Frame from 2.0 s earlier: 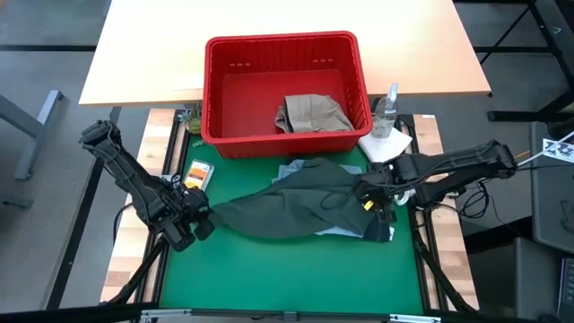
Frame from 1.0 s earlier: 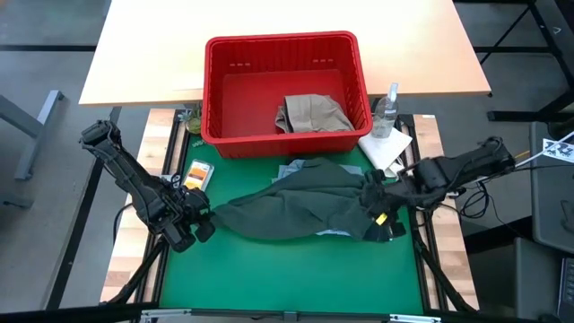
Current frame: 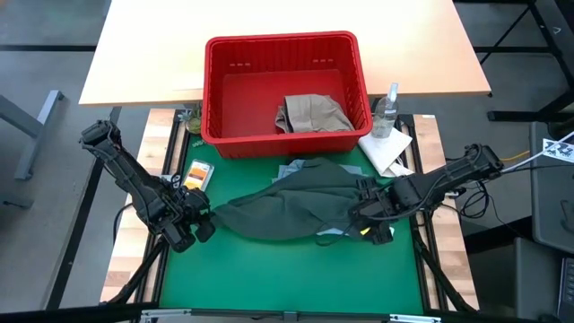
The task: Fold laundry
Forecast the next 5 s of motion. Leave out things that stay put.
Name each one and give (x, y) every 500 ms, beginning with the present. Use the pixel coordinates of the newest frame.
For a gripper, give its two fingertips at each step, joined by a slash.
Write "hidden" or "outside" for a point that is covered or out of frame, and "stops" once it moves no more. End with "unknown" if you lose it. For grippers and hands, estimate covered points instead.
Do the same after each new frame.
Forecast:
left gripper: (218, 214)/(216, 216) (218, 214)/(216, 216) (218, 214)/(216, 216) (218, 214)/(216, 216) (207, 194)/(213, 204) (217, 193)/(222, 203) (214, 212)/(222, 213) (212, 223)/(225, 219) (216, 223)/(228, 217) (221, 224)/(226, 222) (225, 230)/(225, 233)
right gripper: (352, 204)/(358, 221) (348, 210)/(354, 225) (344, 216)/(349, 227) (342, 221)/(343, 224) (337, 197)/(338, 201) (346, 153)/(344, 156) (347, 150)/(346, 154) (348, 149)/(346, 153) (348, 151)/(347, 154) (352, 152)/(350, 155) (359, 152)/(357, 156)

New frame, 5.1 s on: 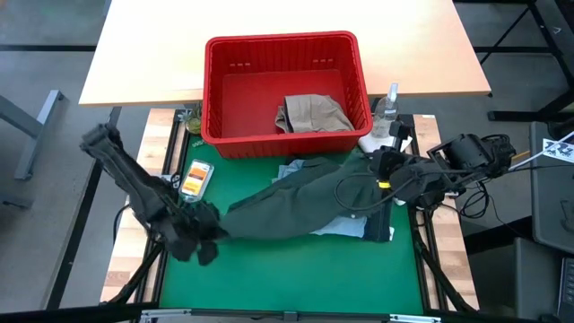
dark green shirt: (301, 199) (304, 188) (303, 186) (305, 187) (304, 188) (304, 188) (304, 188) (304, 188) (304, 188) (307, 186) (299, 176)
left gripper: (226, 231)/(225, 235) (210, 183)/(209, 187) (211, 179)/(210, 183) (212, 185)/(212, 190) (225, 197)/(226, 205) (231, 206)/(238, 215) (211, 197)/(228, 194) (214, 197)/(238, 190) (223, 196)/(234, 192) (223, 191)/(227, 189) (187, 146)/(190, 145)
right gripper: (361, 153)/(359, 156) (369, 144)/(367, 147) (368, 146)/(366, 149) (366, 149)/(364, 152) (366, 150)/(364, 153) (366, 151)/(364, 154) (366, 151)/(364, 154) (366, 151)/(364, 154) (366, 151)/(364, 154) (369, 148)/(367, 151) (387, 126)/(385, 130)

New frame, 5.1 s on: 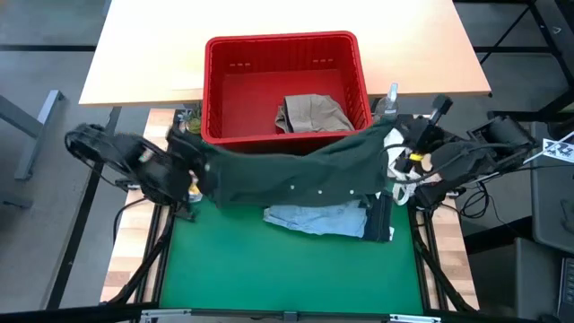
dark green shirt: (297, 173) (299, 144) (296, 129) (293, 138) (294, 159) (298, 187) (303, 219) (306, 242) (307, 238) (302, 221) (301, 221)
left gripper: (178, 135)/(181, 134) (194, 107)/(195, 109) (191, 75)/(193, 78) (188, 93)/(188, 96) (201, 137)/(201, 141) (203, 206)/(203, 209) (205, 269)/(204, 272) (207, 306)/(206, 310) (214, 295)/(213, 299) (213, 255)/(213, 258) (214, 243)/(215, 247)
right gripper: (391, 121)/(389, 125) (417, 93)/(415, 97) (416, 66)/(414, 69) (406, 88)/(405, 92) (397, 127)/(397, 130) (395, 195)/(395, 199) (392, 268)/(392, 272) (391, 317)/(391, 320) (387, 289)/(387, 293) (377, 241)/(376, 245) (368, 227)/(367, 230)

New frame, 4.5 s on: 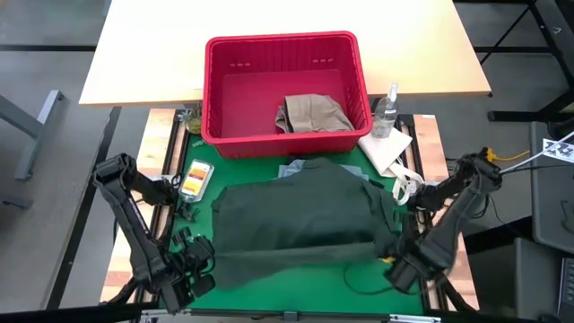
left gripper: (213, 255)/(213, 258) (214, 243)/(215, 247) (210, 235)/(215, 242) (204, 232)/(215, 240) (206, 226)/(218, 229) (212, 217)/(223, 214) (212, 219)/(225, 215) (214, 221)/(229, 215) (217, 220)/(227, 216) (219, 219)/(225, 217) (218, 222)/(222, 221)
right gripper: (377, 241)/(376, 245) (368, 227)/(367, 230) (365, 221)/(364, 225) (360, 222)/(362, 228) (360, 227)/(364, 235) (365, 237)/(370, 244) (365, 259)/(378, 260) (361, 270)/(375, 265) (363, 271)/(374, 267) (366, 272)/(373, 268) (373, 264)/(378, 262)

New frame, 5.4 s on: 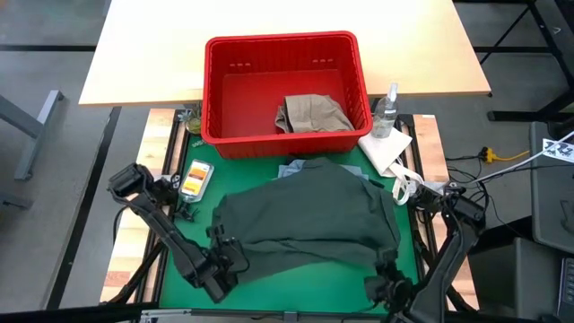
left gripper: (215, 227)/(219, 226) (205, 244)/(208, 243) (210, 238)/(213, 237) (215, 232)/(219, 231) (210, 237)/(215, 236) stops
right gripper: (382, 253)/(386, 252) (378, 227)/(381, 227) (367, 219)/(370, 221) (357, 212)/(358, 215) (358, 212)/(362, 218) (355, 198)/(360, 207) (342, 174)/(346, 187) (325, 160)/(327, 174) (319, 161)/(321, 172) (315, 162)/(317, 170) (317, 163)/(318, 166)

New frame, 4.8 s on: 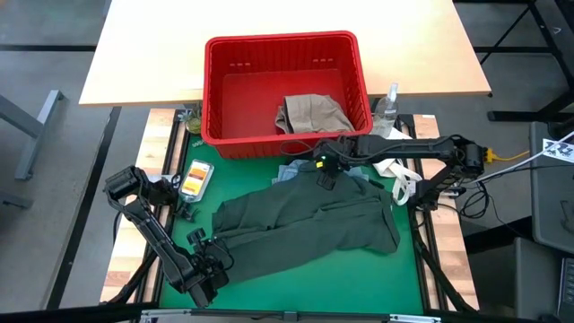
dark green shirt: (300, 222) (300, 222) (301, 222) (301, 222) (301, 222) (301, 222) (301, 222) (301, 221) (300, 223) (300, 230) (296, 239)
left gripper: (209, 240)/(216, 240) (209, 240)/(216, 239) (213, 225)/(223, 223) (215, 202)/(225, 209) (219, 188)/(225, 203) (222, 191)/(227, 204) (223, 197)/(225, 201) (223, 193)/(225, 197) (222, 194)/(223, 198) (215, 210)/(217, 214) (213, 226)/(215, 230)
right gripper: (316, 165)/(317, 169) (320, 159)/(321, 162) (322, 156)/(323, 160) (322, 156)/(323, 160) (322, 156)/(323, 160) (322, 156)/(323, 160) (322, 156)/(323, 160) (325, 155)/(325, 158) (329, 159)/(330, 162) (341, 178)/(342, 181) (348, 203)/(349, 206)

